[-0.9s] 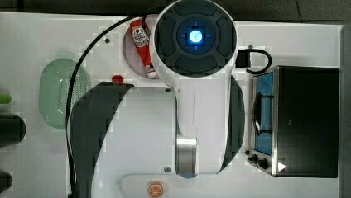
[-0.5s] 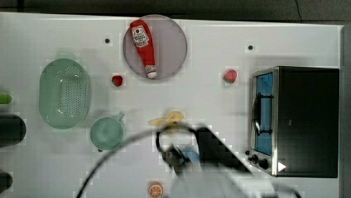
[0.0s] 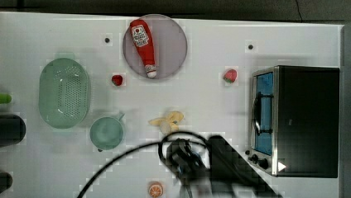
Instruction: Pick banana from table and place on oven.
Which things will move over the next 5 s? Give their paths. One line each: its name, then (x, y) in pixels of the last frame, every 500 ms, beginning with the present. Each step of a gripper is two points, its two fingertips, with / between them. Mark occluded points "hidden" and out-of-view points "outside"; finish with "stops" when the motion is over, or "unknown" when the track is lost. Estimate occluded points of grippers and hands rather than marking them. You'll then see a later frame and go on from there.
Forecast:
peeled yellow banana: (168, 121) (168, 121) (168, 121) (168, 121) (168, 121) hidden hidden hidden hidden hidden (276, 115)
gripper: (214, 180)/(184, 147) (198, 142)/(177, 120) (191, 128)/(171, 110) (180, 126)/(164, 110) (180, 134)/(166, 119) (173, 125)/(166, 117) (169, 123)/(164, 116) (174, 110)/(166, 101) (184, 117)/(176, 105) (234, 114)/(224, 101) (295, 115)/(286, 105)

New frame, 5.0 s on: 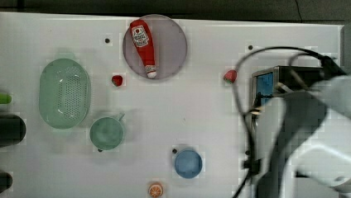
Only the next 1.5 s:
peeled yellow banana: (273, 113) (313, 137) (305, 133) (306, 129)
gripper: (289, 114)/(280, 104) (336, 138)/(325, 128) (345, 143)/(322, 123) (333, 134)/(306, 113)

